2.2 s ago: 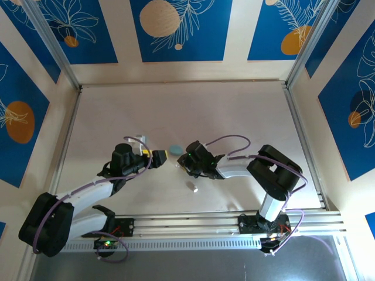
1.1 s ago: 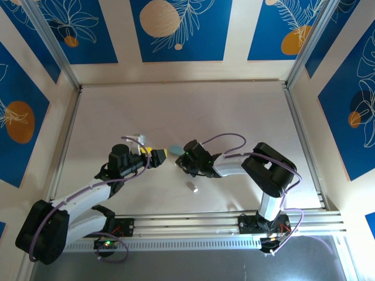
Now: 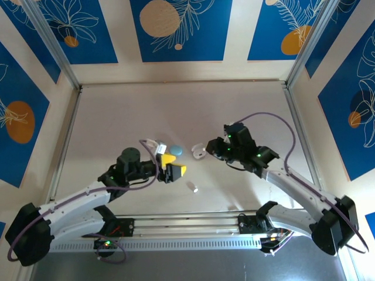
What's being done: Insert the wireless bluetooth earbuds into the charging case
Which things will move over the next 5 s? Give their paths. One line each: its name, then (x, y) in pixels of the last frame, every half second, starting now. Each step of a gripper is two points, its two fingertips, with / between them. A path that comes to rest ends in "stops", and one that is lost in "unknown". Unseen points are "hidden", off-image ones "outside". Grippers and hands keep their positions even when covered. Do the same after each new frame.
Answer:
robot's left gripper: (175, 158)/(185, 166) (188, 160)/(199, 174) (175, 157)/(188, 172) (170, 150)/(183, 160) (167, 148)/(180, 158) stops
robot's right gripper: (207, 147)/(209, 148) (221, 153)/(223, 153) (209, 154)/(211, 154) (199, 153)/(201, 153) (197, 152)/(199, 152) stops

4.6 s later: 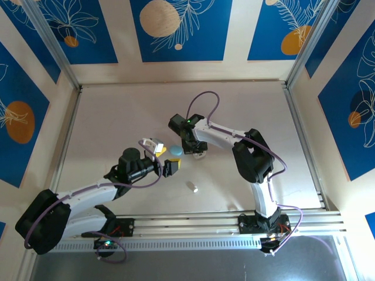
robot's left gripper: (166, 149)/(179, 159) (166, 149)/(179, 159) (166, 149)/(179, 159) (166, 149)/(179, 159) (166, 149)/(179, 159) (166, 149)/(179, 159) (166, 149)/(179, 159) (167, 150)/(180, 160) (179, 147)/(192, 159) (186, 159)/(200, 173) (187, 161)/(202, 174)
robot's right gripper: (196, 150)/(198, 150) (197, 152)/(198, 151) (197, 153)/(199, 152) (196, 153)/(200, 153) (196, 154)/(200, 153) (196, 154)/(200, 154) (196, 152)/(201, 151) (198, 150)/(209, 149) (211, 156)/(230, 155) (215, 165)/(234, 165) (213, 164)/(232, 167)

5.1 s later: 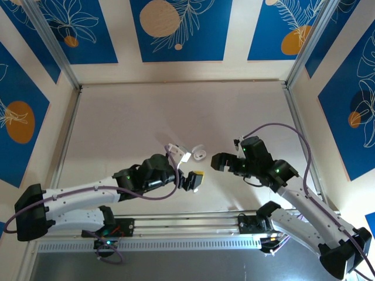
robot's left gripper: (187, 159)/(203, 173) (186, 153)/(203, 167) (172, 158)/(189, 168) (159, 172)/(176, 180) (151, 167)/(169, 171) (150, 167)/(167, 170) (150, 167)/(166, 170) (146, 167)/(163, 169) (143, 179)/(158, 182) (141, 183)/(157, 185) (140, 182)/(155, 184)
robot's right gripper: (213, 162)/(231, 165) (214, 154)/(231, 160) (206, 160)/(224, 165) (201, 180)/(215, 181) (194, 193)/(204, 192) (185, 195)/(195, 193) (180, 190)/(190, 187) (181, 185)/(190, 182) (188, 184)/(195, 179) stops

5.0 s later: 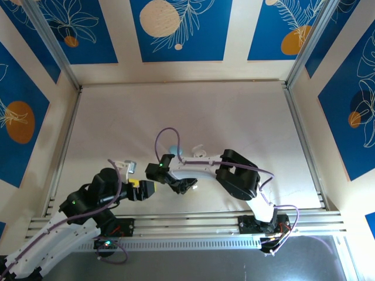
white earbud: (195, 187) (195, 187) (195, 187) (196, 186) (197, 185) hidden hidden (214, 167) (216, 162) (212, 155) (207, 149)
robot's left gripper: (140, 182)/(155, 184) (138, 181)/(154, 184) (138, 181)/(154, 183) (138, 181)/(154, 183) (138, 180)/(154, 183) (143, 175)/(158, 178) (161, 169)/(176, 175) (180, 162)/(195, 173) (184, 151)/(199, 165) (174, 139)/(190, 148) (160, 143)/(176, 149)
robot's right gripper: (189, 186)/(194, 181) (191, 186)/(194, 182) (191, 187)/(195, 183) (191, 186)/(194, 183) (193, 185)/(195, 183) (199, 174)/(201, 173) (208, 165)/(211, 165) (212, 163)/(215, 163) (216, 158)/(218, 159) (211, 151)/(213, 151) (207, 145)/(209, 145)

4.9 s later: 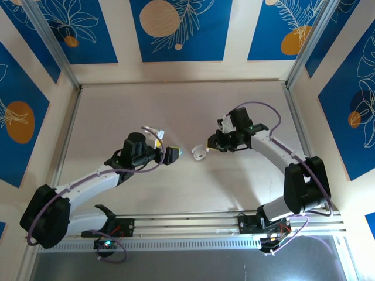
white earbud: (207, 149) (207, 147) (206, 149) (204, 153) (204, 153) (203, 153) (203, 153) (203, 154) stops
robot's right gripper: (207, 146)/(209, 146) (207, 142)/(208, 143) (205, 148)/(207, 148) (203, 151)/(205, 151) (203, 150)/(205, 150) (203, 149)/(204, 149) (203, 150)/(204, 150) (201, 151)/(203, 151) (202, 153)/(204, 153) stops

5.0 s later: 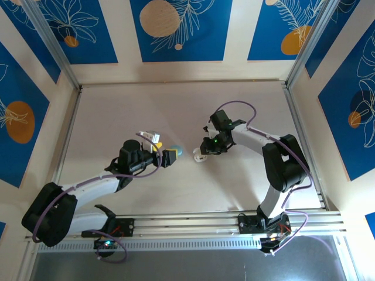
robot's left gripper: (162, 144)/(176, 150) (166, 145)/(180, 153) (171, 152)/(184, 163) (170, 160)/(185, 169) (174, 166)/(189, 173) (179, 161)/(194, 167) (174, 155)/(189, 159) (171, 157)/(186, 161) (171, 158)/(185, 162) (171, 161)/(184, 165) (171, 160)/(184, 165)
robot's right gripper: (203, 153)/(206, 153) (205, 150)/(212, 150) (210, 155)/(222, 156) (213, 162)/(226, 164) (216, 156)/(227, 160) (222, 155)/(225, 156) (217, 155)/(217, 155) (209, 154)/(209, 154) (206, 159)/(206, 159) (206, 159)/(209, 160) (202, 146)/(212, 149)

